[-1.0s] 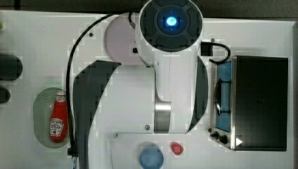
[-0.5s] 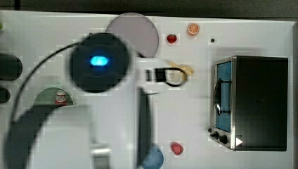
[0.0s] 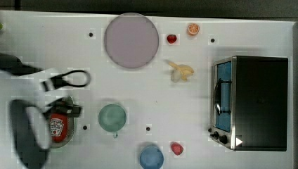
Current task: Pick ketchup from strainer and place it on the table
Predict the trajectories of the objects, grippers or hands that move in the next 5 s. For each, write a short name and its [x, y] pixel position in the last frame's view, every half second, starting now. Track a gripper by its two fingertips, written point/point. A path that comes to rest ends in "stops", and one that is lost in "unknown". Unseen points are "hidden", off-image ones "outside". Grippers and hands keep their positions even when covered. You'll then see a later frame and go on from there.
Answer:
red ketchup bottle: [59, 118] [59, 118] [59, 118] [59, 118] [59, 118] [58, 117] [53, 114] [60, 98] [121, 76] hidden [164, 92]
gripper: [76, 108]/[48, 99] [47, 126]/[21, 125] [54, 123]/[29, 122] [67, 124]/[46, 122] [70, 124]/[50, 122] [66, 122]/[52, 120] [62, 124]/[47, 122] [57, 107]/[40, 103] [127, 80]/[110, 75] [171, 91]/[157, 84] [165, 100]/[152, 94]

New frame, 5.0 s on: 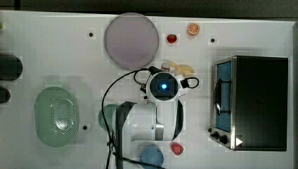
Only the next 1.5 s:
gripper: [165, 100]/[152, 93] [164, 109]/[147, 101] [168, 95]/[148, 85] [168, 78]/[143, 57]

